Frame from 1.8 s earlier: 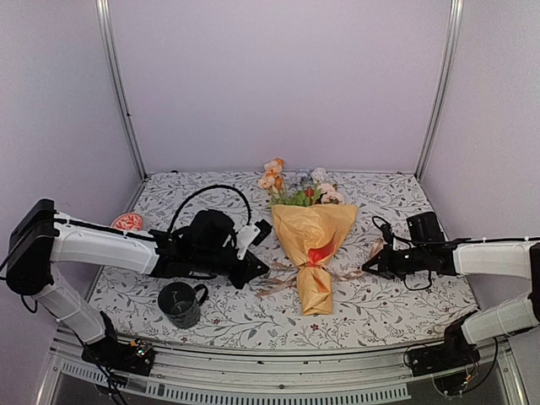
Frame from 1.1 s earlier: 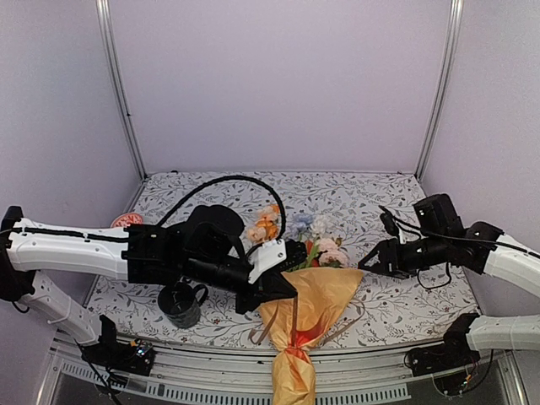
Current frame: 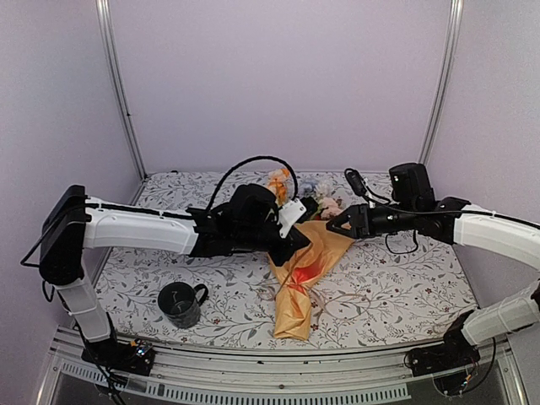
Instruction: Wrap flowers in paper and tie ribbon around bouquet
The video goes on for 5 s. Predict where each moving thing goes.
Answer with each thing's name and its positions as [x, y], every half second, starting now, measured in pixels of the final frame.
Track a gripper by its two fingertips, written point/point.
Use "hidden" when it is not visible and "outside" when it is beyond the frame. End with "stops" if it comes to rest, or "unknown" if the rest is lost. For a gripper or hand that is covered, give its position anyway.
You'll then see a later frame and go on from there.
tan ribbon: [300, 289] [298, 292] [297, 293] [297, 293] [298, 292] [300, 292] [301, 292] [303, 292] [305, 293] [305, 292] [300, 273]
robot's left gripper: [308, 242]/[308, 243] [286, 255]/[287, 256] [284, 259]/[284, 259] [283, 258]/[284, 259] [268, 252]/[284, 277] [278, 266]/[288, 289] [292, 271]/[293, 274] [293, 272]/[293, 272] [293, 274]/[294, 275] stops
robot's right gripper: [325, 229]/[333, 229] [300, 271]/[303, 269] [284, 267]/[288, 265] [283, 266]/[283, 266] [288, 263]/[288, 263] [290, 262]/[290, 262] [291, 261]/[291, 261] [313, 255]/[321, 254] [350, 288]/[370, 286] [357, 300]/[367, 299] [335, 273]/[336, 273]

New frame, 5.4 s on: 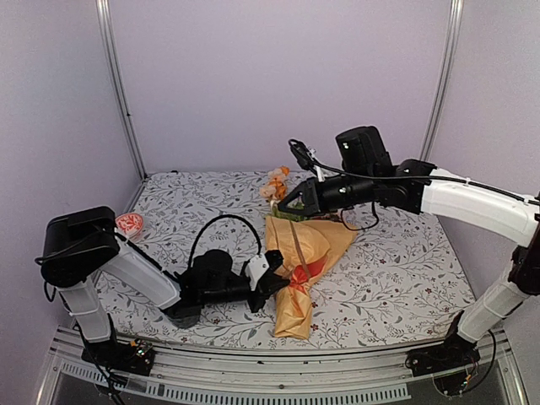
tan ribbon: [297, 260] [283, 270] [280, 278] [280, 280] [280, 281] [280, 283] [267, 285] [263, 286] [266, 287] [273, 283] [285, 277]
robot's left gripper: [289, 282]/[289, 283] [290, 284]/[290, 285] [290, 284]/[290, 285] [291, 284]/[291, 285] [291, 283]/[291, 283] [291, 280]/[293, 284] [271, 255]/[286, 278] [196, 251]/[223, 257] [206, 265]/[226, 270] [227, 276]/[228, 276] [243, 271]/[243, 272]
robot's right gripper: [280, 208]/[280, 208] [243, 215]/[245, 215] [243, 223]/[261, 219] [279, 264]/[291, 260] [279, 269]/[290, 265] [288, 270]/[288, 270] [291, 267]/[291, 267] stops

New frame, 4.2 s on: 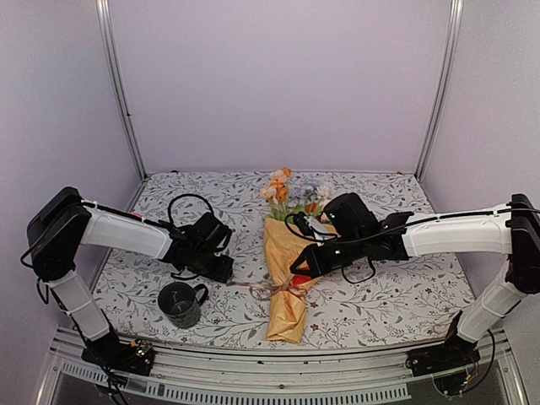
tan ribbon: [267, 287] [279, 280] [290, 274] [311, 280] [317, 302] [317, 311] [314, 311] [314, 311] [313, 310] [307, 308] [304, 307]
robot's left gripper: [215, 271]/[232, 276] [231, 279]/[231, 279] [270, 256]/[270, 257] [357, 265]/[358, 266] [377, 321]/[377, 323] [357, 292]/[356, 331] [278, 247]/[292, 267] [286, 264]/[291, 269] [286, 268]/[286, 268] stops
robot's right gripper: [292, 270]/[292, 270] [292, 271]/[292, 271] [294, 265]/[294, 265] [292, 255]/[292, 255] [292, 255]/[293, 255] [291, 255]/[291, 255] [289, 255]/[290, 255] [284, 258]/[284, 258] [285, 259]/[290, 258] [285, 278]/[286, 277] [288, 279]/[290, 278]

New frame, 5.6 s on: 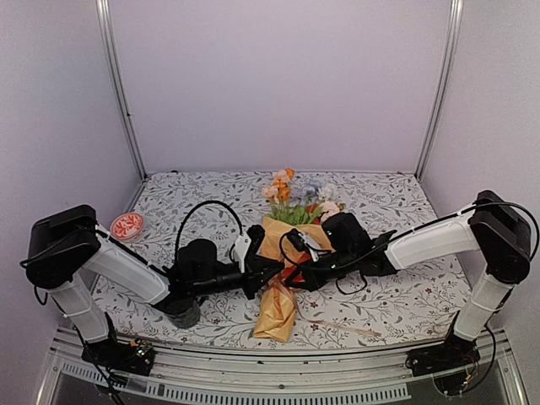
robot's right gripper: [286, 283]/[287, 283] [288, 278]/[288, 278] [284, 288]/[285, 287] [288, 283]/[296, 279] [292, 275]/[292, 274] [284, 283]/[284, 283] [282, 288]/[283, 287] [280, 293]/[282, 292] [282, 288]/[282, 288] [287, 279]/[287, 279] [289, 277]/[290, 277]

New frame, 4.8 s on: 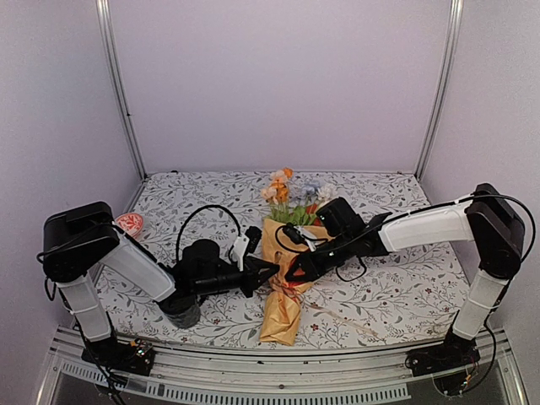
robot's right gripper: [287, 278]/[289, 277] [286, 284]/[287, 284] [280, 291]/[281, 291] [274, 290]/[275, 289] [274, 292]/[276, 290] [274, 290]/[277, 289] [278, 290]/[280, 289] [274, 291]/[276, 290] [277, 292]/[277, 292] [280, 279]/[280, 279] [288, 277]/[288, 277]

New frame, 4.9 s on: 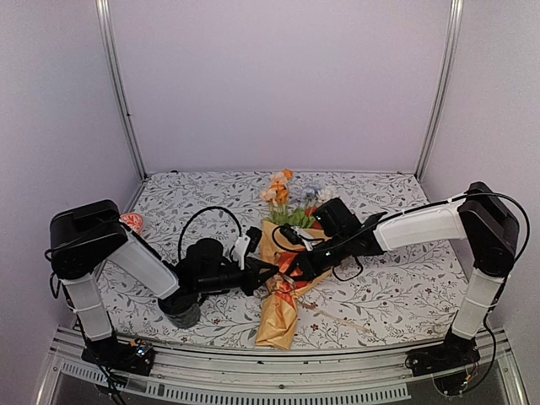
tan ribbon: [300, 300] [299, 300] [298, 300] [290, 295] [289, 294] [289, 293] [289, 293] [289, 293] [289, 293] [290, 292] [294, 292]
dark mug: [181, 305] [181, 305] [181, 305] [181, 305] [181, 305] [181, 305] [181, 305] [181, 305] [181, 305] [175, 307] [165, 310]
robot's left gripper: [277, 269]/[277, 269] [273, 272]/[273, 272] [268, 272]/[268, 273] [261, 270]/[261, 270] [259, 272]/[259, 272] [259, 272]/[259, 272] [259, 272]/[259, 272] [259, 272]/[259, 272] [258, 272]/[259, 272] [262, 274]/[263, 274] [246, 262]/[258, 268]
robot's right gripper: [285, 278]/[285, 278] [295, 283]/[295, 283] [301, 288]/[301, 288] [317, 298]/[317, 298] [323, 302]/[323, 302] [328, 305]/[328, 305] [330, 306]/[330, 306] [331, 308]/[331, 308] [331, 309]/[331, 309] [334, 304]/[335, 304] [339, 283]/[347, 284]

